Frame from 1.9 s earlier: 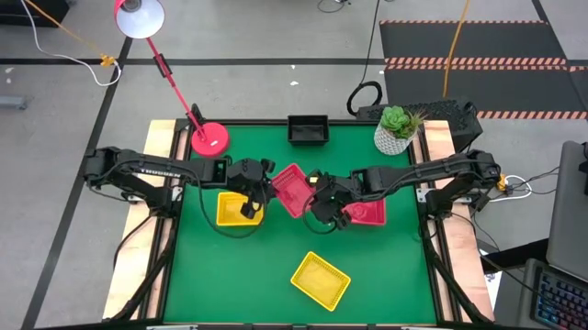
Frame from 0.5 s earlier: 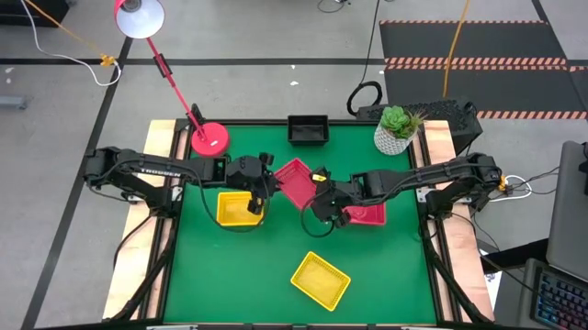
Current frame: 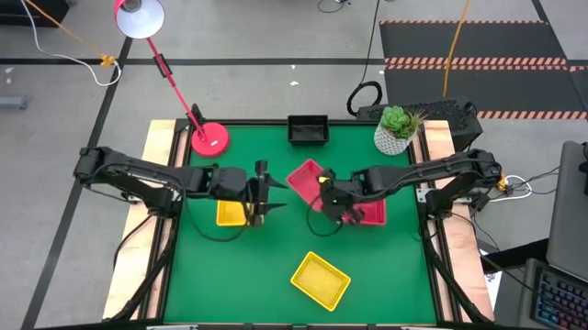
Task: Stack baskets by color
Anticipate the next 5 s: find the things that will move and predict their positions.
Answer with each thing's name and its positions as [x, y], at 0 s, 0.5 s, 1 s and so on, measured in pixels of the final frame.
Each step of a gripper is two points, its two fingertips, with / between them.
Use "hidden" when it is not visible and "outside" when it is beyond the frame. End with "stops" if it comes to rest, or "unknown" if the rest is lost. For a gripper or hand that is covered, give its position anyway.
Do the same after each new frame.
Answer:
pink basket: [311, 184] [341, 196] [366, 197] [370, 200] [369, 203] [370, 203] [370, 202] [369, 202] [366, 200] stops
robot's right gripper: [324, 200]/[324, 200] [362, 209]/[362, 209] [391, 206]/[391, 206] [385, 211]/[385, 211] [388, 211]/[388, 211] [388, 210]/[388, 210] [388, 209]/[388, 209] stops

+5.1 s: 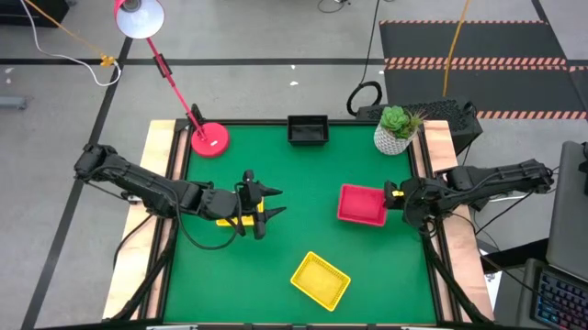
robot's left gripper: [283, 193]/[287, 208] [283, 193]/[287, 208] [283, 193]/[287, 208] [285, 188]/[289, 204] [288, 176]/[292, 192] [288, 180]/[292, 196] [285, 206]/[285, 223] [286, 221]/[286, 237] [294, 251]/[290, 267] [305, 278]/[298, 293] [313, 284]/[309, 300]
robot's right gripper: [385, 208]/[382, 207] [385, 212]/[381, 209] [362, 209]/[361, 204] [368, 242]/[368, 242] [376, 231]/[376, 231] [377, 228]/[377, 228] [367, 219]/[367, 219] [364, 192]/[364, 192] [360, 184]/[360, 184] stops

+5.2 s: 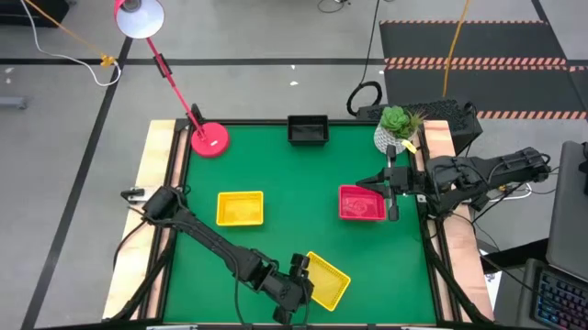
yellow basket: [321, 280] [321, 280] [320, 280] [318, 278] [298, 254] [272, 227] [247, 210] [230, 191] [223, 183] [231, 195] [236, 204]
robot's left gripper: [313, 287]/[308, 302] [309, 285]/[305, 300] [306, 288]/[303, 295] [302, 288]/[302, 288] [287, 270]/[287, 271] [258, 240]/[258, 241] [238, 227]/[238, 228] [224, 214]/[224, 214] [211, 196]/[211, 197] [221, 213]/[221, 213] [229, 222]/[229, 222]

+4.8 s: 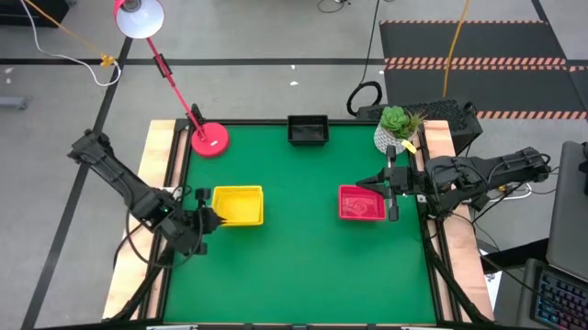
robot's left gripper: [227, 221]/[226, 221] [229, 219]/[229, 220] [229, 220]/[229, 220] [231, 215]/[232, 223] [241, 210]/[241, 219] [251, 194]/[251, 198] [244, 181]/[244, 182] [240, 186]/[240, 186] [241, 198]/[241, 198] [236, 199]/[236, 199] [234, 199]/[234, 199]
robot's right gripper: [358, 184]/[358, 184] [358, 184]/[358, 184] [358, 184]/[358, 184] [358, 184]/[358, 184] [358, 184]/[358, 184] [356, 185]/[356, 185] [353, 188]/[353, 188] [355, 187]/[355, 187] [355, 200]/[355, 200] [358, 205]/[358, 205] [361, 205]/[361, 205]

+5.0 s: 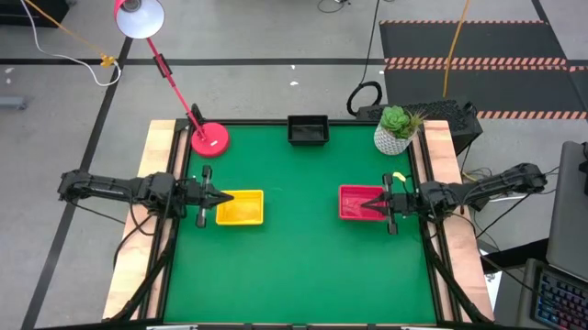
robot's right gripper: [361, 205]/[361, 205] [366, 201]/[366, 201] [370, 197]/[370, 197] [368, 194]/[368, 194] [368, 193]/[368, 193] [369, 190]/[369, 190] stops

